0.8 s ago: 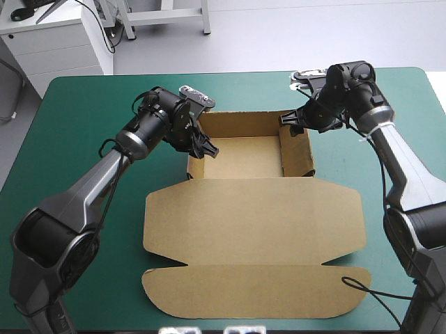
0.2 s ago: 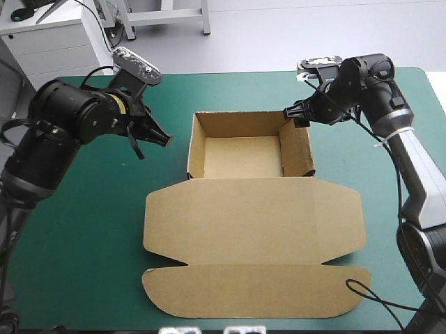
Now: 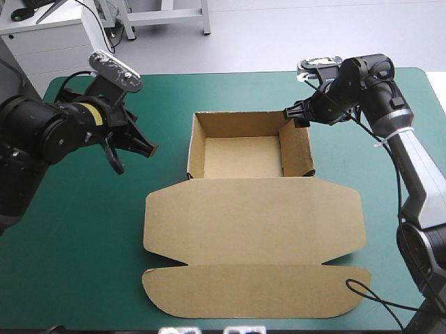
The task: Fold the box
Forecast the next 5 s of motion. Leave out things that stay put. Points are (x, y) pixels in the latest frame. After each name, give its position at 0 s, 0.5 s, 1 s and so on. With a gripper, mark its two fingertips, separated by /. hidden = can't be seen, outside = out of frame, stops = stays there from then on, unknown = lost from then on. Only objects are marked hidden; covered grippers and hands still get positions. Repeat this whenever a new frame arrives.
open cardboard box: (254, 219) (254, 219) (255, 219) (262, 221) (320, 211) (362, 204) (373, 205) (378, 206) stops
left gripper: (152, 150)/(128, 125) (122, 230)/(102, 201) (105, 276)/(88, 247) (105, 278)/(88, 248) (107, 274)/(90, 245) (108, 270)/(91, 241) (109, 268)/(92, 239) (109, 268)/(92, 239) (109, 269)/(93, 240) (110, 270)/(93, 241) (119, 278)/(103, 250)
right gripper: (295, 127)/(302, 126) (299, 128)/(305, 127) (291, 148)/(310, 146) (301, 153)/(306, 151) (370, 151)/(374, 150) (417, 149)/(425, 148) (425, 150)/(440, 149) (411, 143)/(431, 141) (382, 131)/(405, 126) (352, 118)/(379, 111) (353, 175)/(381, 165)

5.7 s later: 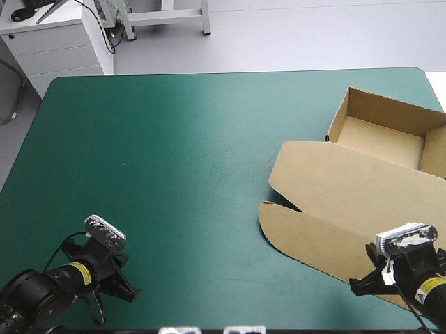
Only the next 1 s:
right gripper: (367, 284)/(397, 271) (368, 290)/(398, 277) (368, 296)/(399, 282)

